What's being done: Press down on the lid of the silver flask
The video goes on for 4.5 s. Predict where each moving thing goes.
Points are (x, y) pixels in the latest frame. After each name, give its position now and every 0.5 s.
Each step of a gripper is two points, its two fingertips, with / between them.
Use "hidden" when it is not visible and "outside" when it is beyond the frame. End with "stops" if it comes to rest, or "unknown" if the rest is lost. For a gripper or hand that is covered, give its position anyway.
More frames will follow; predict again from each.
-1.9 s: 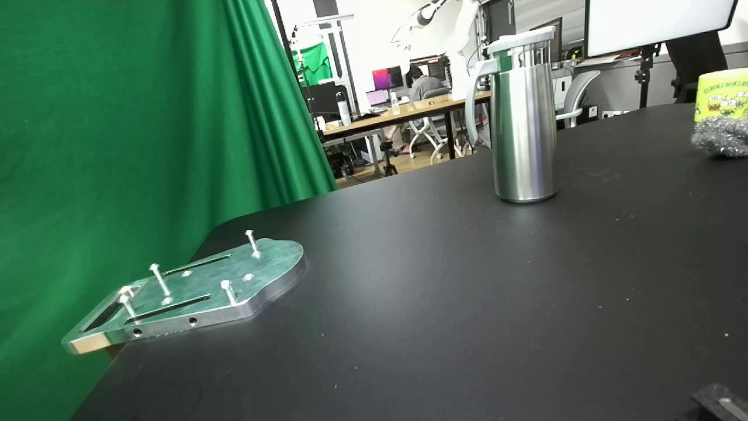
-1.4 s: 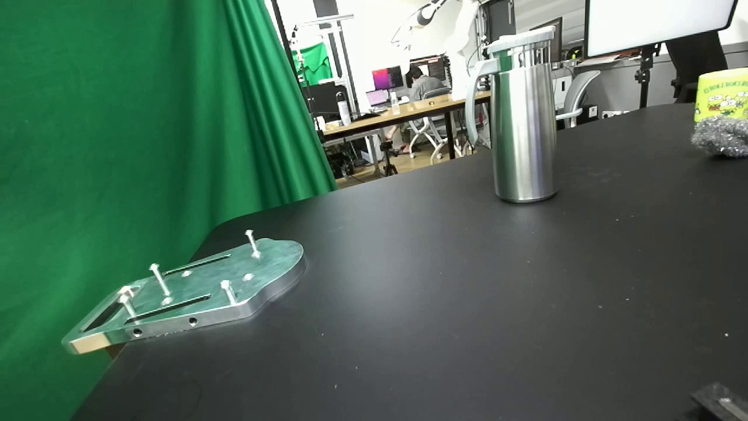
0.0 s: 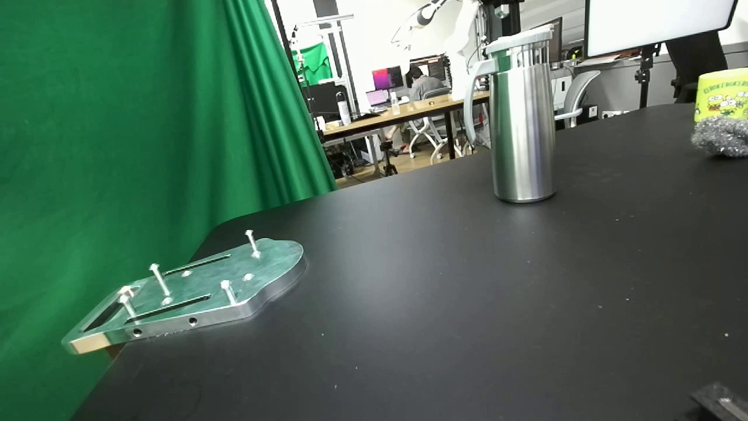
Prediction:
black robot gripper: (494, 40)/(515, 36) (501, 36)/(510, 35) (498, 32)/(506, 30) (494, 40)/(504, 39) (492, 44)/(502, 42) (493, 46)/(503, 44) (494, 36)/(504, 35) (496, 27)/(505, 26) outside outside

